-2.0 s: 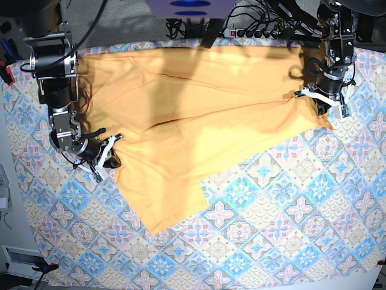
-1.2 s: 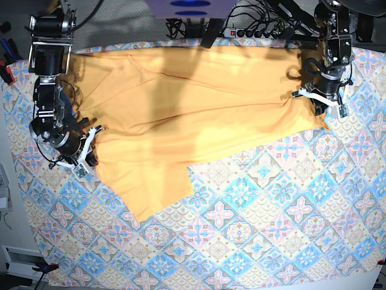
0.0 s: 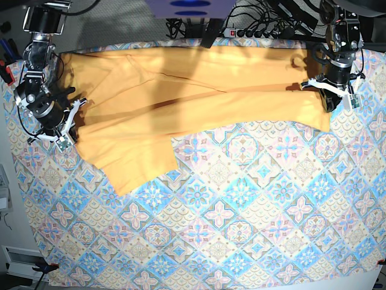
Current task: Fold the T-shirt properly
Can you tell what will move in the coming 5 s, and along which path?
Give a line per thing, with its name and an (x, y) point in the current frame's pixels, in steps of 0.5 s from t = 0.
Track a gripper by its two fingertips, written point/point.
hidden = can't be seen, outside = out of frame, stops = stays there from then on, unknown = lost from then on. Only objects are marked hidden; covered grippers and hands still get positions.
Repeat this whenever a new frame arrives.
robot's left gripper: (321, 105)/(320, 105) (327, 97)/(326, 97) (317, 87)/(317, 87) (318, 91)/(317, 91) (317, 90)/(316, 90) (313, 91)/(312, 91) (310, 89)/(310, 89) (311, 87)/(309, 87) (317, 82)/(302, 83) (319, 87)/(297, 88) (319, 88)/(297, 89)
robot's right gripper: (70, 136)/(69, 136) (68, 116)/(67, 117) (69, 111)/(68, 112) (70, 99)/(69, 100) (59, 107)/(53, 110) (87, 143)/(78, 148) (102, 148)/(94, 152) (109, 150)/(102, 154) (109, 150)/(101, 154) (110, 152)/(102, 156) (113, 149)/(113, 149)

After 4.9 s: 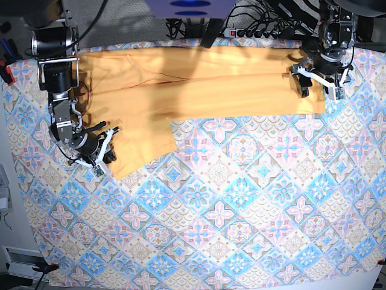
robot's right gripper: (113, 149)/(109, 152) (102, 153)/(99, 154) (102, 144)/(88, 150) (109, 144)/(107, 146) (99, 146)/(98, 146) (89, 146)/(89, 146) (74, 115)/(74, 115) (83, 143)/(70, 149) (91, 143)/(78, 147) (94, 137)/(81, 140) (95, 134)/(94, 134)

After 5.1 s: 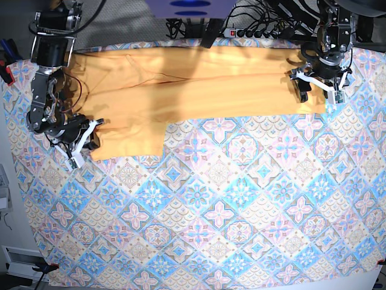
yellow T-shirt: (180, 93) (182, 89) (187, 86) stops
robot's left gripper: (318, 92)/(296, 94) (318, 92)/(296, 94) (318, 93)/(296, 95) (319, 93)/(297, 94) (319, 93)/(297, 95) (324, 94)/(302, 97) (313, 97)/(296, 99) (305, 96)/(302, 97) (308, 89)/(307, 89) (307, 71)/(306, 71) (313, 77)/(298, 79)
robot's right gripper: (96, 138)/(95, 138) (74, 125)/(74, 125) (75, 95)/(75, 96) (68, 82)/(68, 82) (80, 87)/(74, 90) (101, 91)/(95, 95) (121, 88)/(117, 92) (120, 88)/(117, 92) (120, 88)/(116, 91) (121, 87)/(117, 91) (142, 84)/(139, 87)

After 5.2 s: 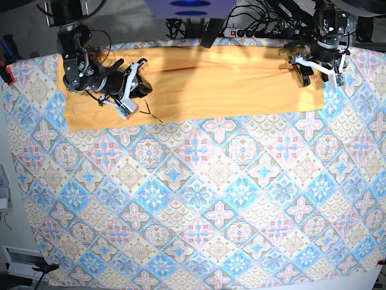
yellow T-shirt: (189, 85) (189, 85) (189, 85) (189, 85) (189, 85) (180, 86) (165, 87) (158, 86) (156, 87) stops
robot's left gripper: (315, 76)/(297, 79) (323, 80)/(302, 84) (324, 75)/(305, 81) (312, 80)/(292, 85) (304, 82)/(299, 83) (287, 92)/(285, 92) (229, 102)/(227, 101) (207, 95)/(205, 94) (192, 100)/(191, 100) (196, 90)/(195, 89) (197, 87)/(194, 85)

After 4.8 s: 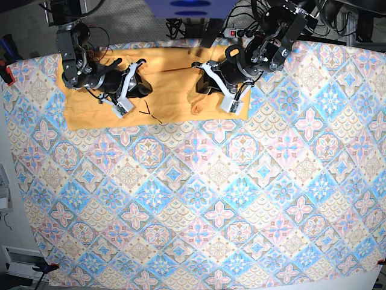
robot's left gripper: (198, 83)/(196, 82) (197, 92)/(193, 91) (201, 93)/(195, 90) (204, 103)/(188, 95) (222, 90)/(206, 82) (222, 89)/(221, 88) (224, 87)/(224, 87) (224, 87)/(224, 87) stops
robot's right gripper: (145, 84)/(142, 86) (146, 84)/(142, 87) (146, 85)/(142, 87) (146, 85)/(142, 87) (143, 87)/(139, 89) (111, 95)/(107, 97) (67, 90)/(57, 92) (63, 103)/(49, 104) (75, 94)/(61, 97) (83, 96)/(70, 97) (93, 92)/(80, 95)

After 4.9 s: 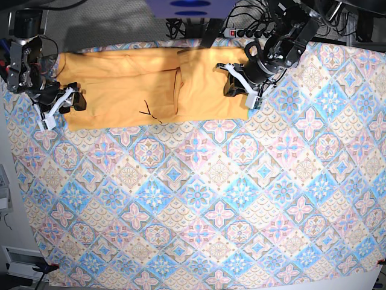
yellow T-shirt: (154, 86) (157, 86) (168, 88) (174, 93) (180, 93) (189, 92) (199, 92) (203, 92) (204, 93) (201, 98) (204, 98)
robot's left gripper: (225, 84)/(225, 84) (225, 84)/(225, 84) (222, 90)/(222, 90) (226, 94)/(225, 94) (229, 87)/(229, 87) (230, 90)/(230, 90) (231, 89)/(231, 89) (233, 89)/(233, 89) (260, 79)/(260, 79) (243, 97)/(243, 97) (243, 99)/(243, 99)
robot's right gripper: (90, 96)/(76, 98) (94, 90)/(92, 91) (106, 108)/(104, 109) (108, 119)/(105, 121) (125, 109)/(123, 111) (171, 99)/(169, 102) (191, 110)/(189, 113) (198, 109)/(196, 112) (192, 110)/(190, 113) (191, 114)/(189, 117) (214, 110)/(213, 113)

